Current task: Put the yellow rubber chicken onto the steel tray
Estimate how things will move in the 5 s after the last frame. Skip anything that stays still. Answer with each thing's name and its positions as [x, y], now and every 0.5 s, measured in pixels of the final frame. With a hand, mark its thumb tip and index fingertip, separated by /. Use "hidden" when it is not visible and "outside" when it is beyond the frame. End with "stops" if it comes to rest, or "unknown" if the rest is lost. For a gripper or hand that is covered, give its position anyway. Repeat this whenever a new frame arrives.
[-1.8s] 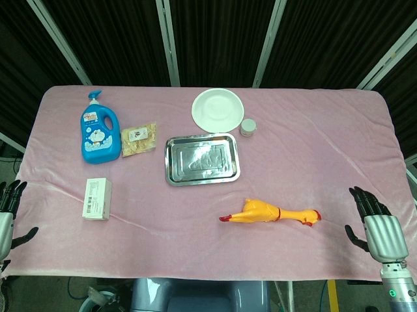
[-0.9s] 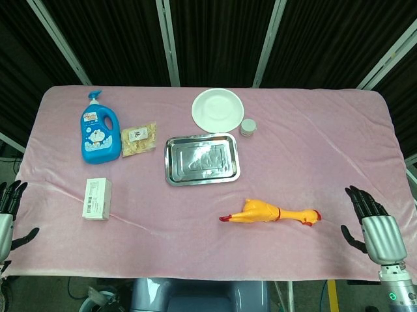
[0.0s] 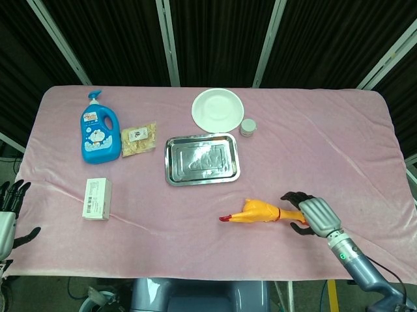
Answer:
yellow rubber chicken: [268, 213] [268, 213] [268, 212] [263, 211] [259, 210] [244, 210] [232, 209] [227, 209] [228, 209] [228, 209] [230, 206]
left robot hand: [40, 228]/[30, 183] [40, 228]/[31, 183] [41, 228]/[31, 184] [43, 228]/[35, 184] [71, 221]/[69, 178] [127, 216]/[134, 174] [173, 221]/[185, 181] [194, 221]/[206, 185] [200, 215]/[210, 188] [199, 213]/[210, 189] [200, 214]/[210, 186]
right robot hand: [291, 224]/[281, 198] [288, 222]/[280, 203] [285, 220]/[280, 206] [280, 219]/[278, 207] [275, 220]/[274, 208] [263, 220]/[261, 208] [251, 218]/[250, 207] [247, 218]/[245, 207] [248, 218]/[246, 207] [248, 218]/[246, 207] [249, 215]/[247, 204]

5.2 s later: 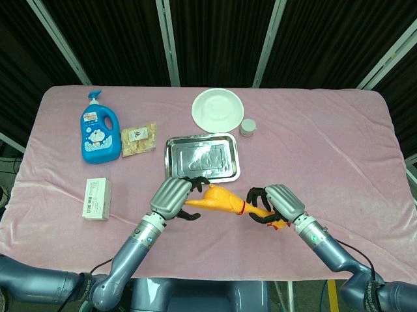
yellow rubber chicken: [231, 204] [227, 207] [227, 203] [231, 201] [225, 201] [221, 200] [218, 198] [216, 201] stops
left robot hand: [200, 215]/[209, 183] [203, 207]/[210, 186] [208, 200]/[209, 182] [208, 205]/[204, 170] [211, 206]/[206, 173] [214, 209]/[208, 173] [197, 212]/[207, 170] [201, 209]/[209, 176] [204, 208]/[206, 184] [210, 210]/[208, 173] [210, 209]/[209, 177]
right robot hand: [250, 214]/[248, 202] [246, 218]/[245, 207] [244, 216]/[244, 204] [248, 209]/[248, 199] [243, 210]/[243, 200] [239, 209]/[239, 198] [237, 207]/[237, 196] [233, 211]/[233, 200] stops

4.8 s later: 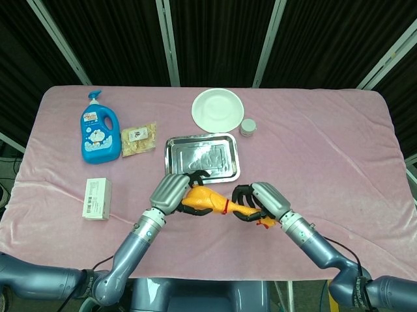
yellow rubber chicken: [216, 203] [216, 201] [215, 199] [219, 199] [228, 188] [223, 174] [206, 166] [199, 157] [203, 156] stops
left robot hand: [212, 209]/[209, 175] [208, 209]/[209, 180] [207, 205]/[206, 182] [205, 210]/[205, 167] [187, 203]/[184, 151] [148, 194]/[137, 140] [118, 194]/[100, 144] [107, 197]/[88, 150] [107, 197]/[88, 151] [95, 194]/[74, 147] [63, 197]/[36, 151]
right robot hand: [234, 212]/[234, 201] [233, 210]/[233, 200] [233, 210]/[233, 200] [237, 208]/[237, 198] [246, 198]/[247, 188] [241, 183]/[242, 173] [223, 174]/[224, 164] [215, 165]/[216, 156] [218, 168]/[217, 142] [230, 162]/[228, 133] [282, 164]/[282, 137]

